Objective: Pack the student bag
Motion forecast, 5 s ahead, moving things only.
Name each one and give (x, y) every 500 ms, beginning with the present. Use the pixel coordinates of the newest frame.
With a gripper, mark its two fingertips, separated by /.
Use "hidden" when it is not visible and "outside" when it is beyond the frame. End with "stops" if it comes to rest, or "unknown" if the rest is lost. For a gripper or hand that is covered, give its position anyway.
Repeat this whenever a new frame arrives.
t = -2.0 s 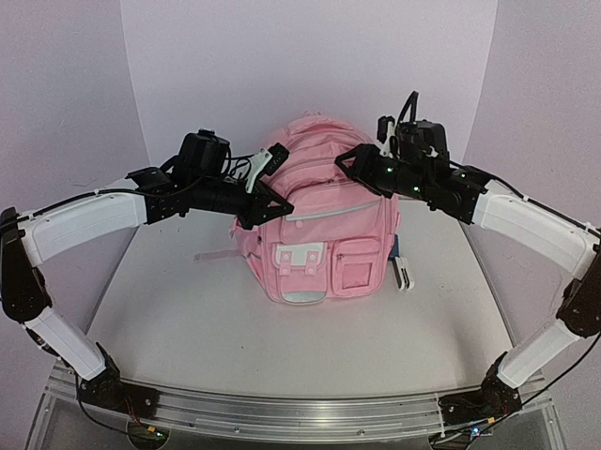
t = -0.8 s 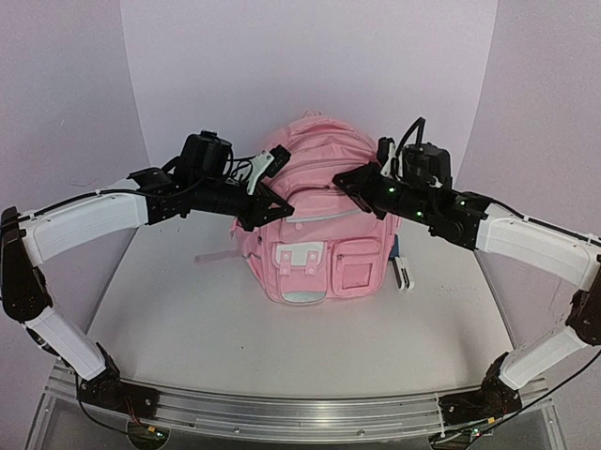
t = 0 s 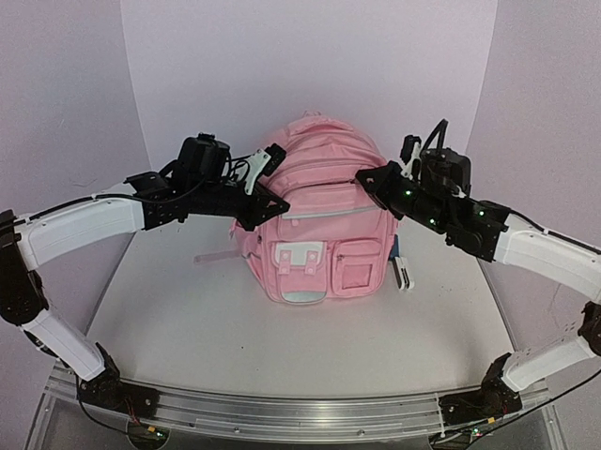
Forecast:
white and grey stapler: (403, 273) (403, 273) (403, 273) (403, 273) (402, 273) (402, 273) (412, 225) (386, 141) (358, 156) (330, 179) hidden
left gripper: (289, 208)/(289, 204) (271, 203)/(271, 200) (265, 203)/(265, 200) (263, 206)/(263, 202) (270, 207)/(270, 203) (280, 206)/(280, 202) (283, 213)/(283, 209) (288, 220)/(289, 215) (293, 226)/(293, 222) (297, 233)/(298, 229) (293, 229)/(294, 224)
right gripper: (356, 173)/(356, 177) (378, 201)/(379, 204) (380, 207)/(381, 211) (399, 231)/(401, 239) (398, 258)/(402, 266) (398, 278)/(405, 284) (409, 229)/(414, 238) (383, 151)/(387, 156) (357, 167)/(360, 172) (330, 191)/(333, 195) (348, 177)/(352, 180)

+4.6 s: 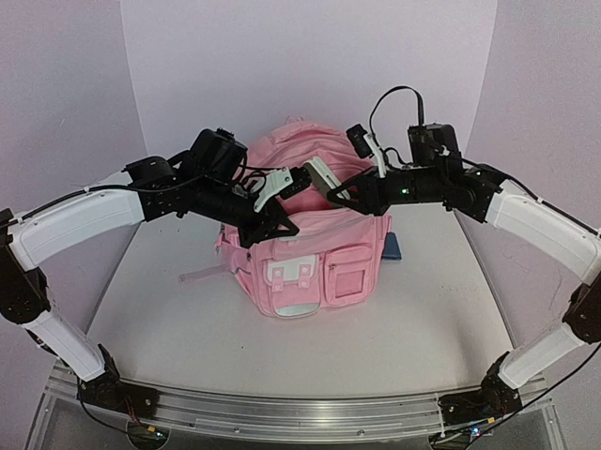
blue wallet: (388, 247) (388, 247) (388, 247) (388, 247) (388, 247) (388, 247) (387, 239) (420, 166) (366, 150) (326, 173) (326, 187)
left gripper: (298, 233)/(299, 230) (293, 228)/(293, 224) (287, 222)/(288, 217) (284, 223)/(285, 218) (283, 223)/(284, 218) (282, 223)/(283, 218) (284, 227)/(285, 222) (291, 219)/(292, 215) (295, 225)/(296, 220) (295, 226)/(296, 222) (295, 231)/(297, 226)
right gripper: (327, 194)/(330, 198) (351, 174)/(355, 178) (376, 155)/(380, 157) (397, 208)/(408, 215) (394, 236)/(404, 244) (390, 242)/(396, 247) (394, 234)/(396, 237) (430, 164)/(432, 168) (382, 144)/(382, 149) (341, 164)/(341, 169) (342, 179)/(341, 183)

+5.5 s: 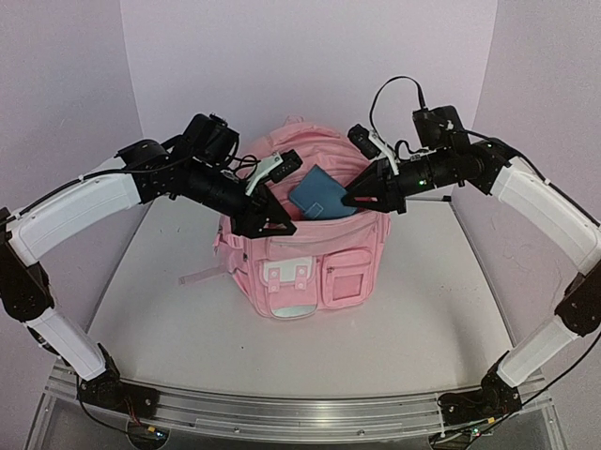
left gripper: (294, 233)/(296, 229) (285, 225)/(283, 215) (277, 216)/(270, 202) (271, 209)/(261, 192) (271, 209)/(260, 192) (271, 212)/(253, 193) (273, 229)/(245, 197) (279, 223)/(249, 194) (275, 215)/(256, 198) stops
right gripper: (345, 189)/(342, 201) (344, 190)/(341, 200) (344, 191)/(341, 199) (345, 190)/(340, 202) (349, 177)/(342, 202) (363, 159)/(368, 167) (389, 180)/(408, 205) (378, 205)/(382, 232) (379, 206)/(378, 234) (381, 206)/(380, 226) (384, 205)/(382, 219)

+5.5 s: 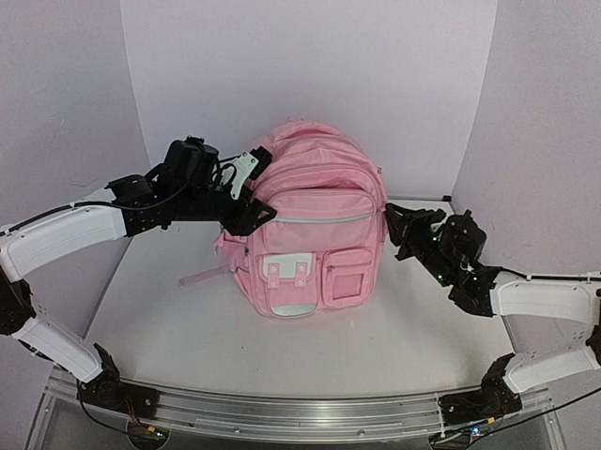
pink backpack: (304, 218) (306, 218) (309, 217) (319, 217) (332, 215) stops
left gripper: (276, 214)/(259, 200) (278, 214)/(260, 200) (281, 214)/(263, 199) (297, 212)/(278, 198) (311, 214)/(290, 196) (269, 216)/(260, 206) (266, 226)/(263, 221) (268, 230)/(267, 226) (270, 229)/(269, 225) (273, 220)/(267, 208) (217, 185)/(204, 168)
right gripper: (386, 204)/(384, 212) (380, 181)/(380, 187) (357, 167)/(358, 172) (328, 169)/(328, 175) (336, 168)/(335, 174) (328, 168)/(328, 173) (314, 172)/(315, 177) (292, 202)/(293, 206) (276, 234)/(278, 238) (263, 219)/(266, 226) (358, 152)/(365, 149)

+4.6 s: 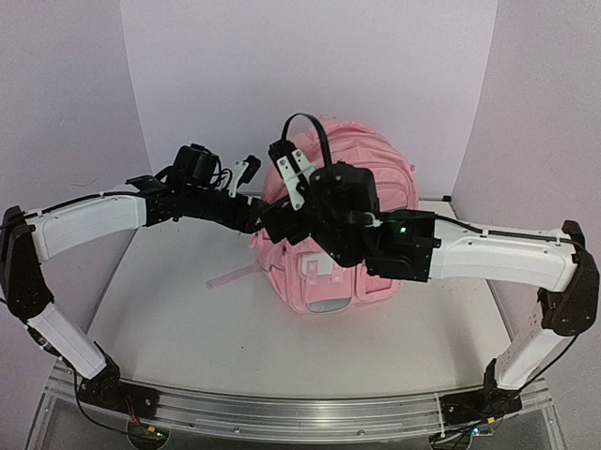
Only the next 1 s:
left gripper: (273, 218)/(267, 203) (203, 176)/(189, 160) (156, 190)/(145, 180)
right gripper: (260, 214)/(264, 221) (382, 137)/(390, 131) (444, 160)/(452, 156)

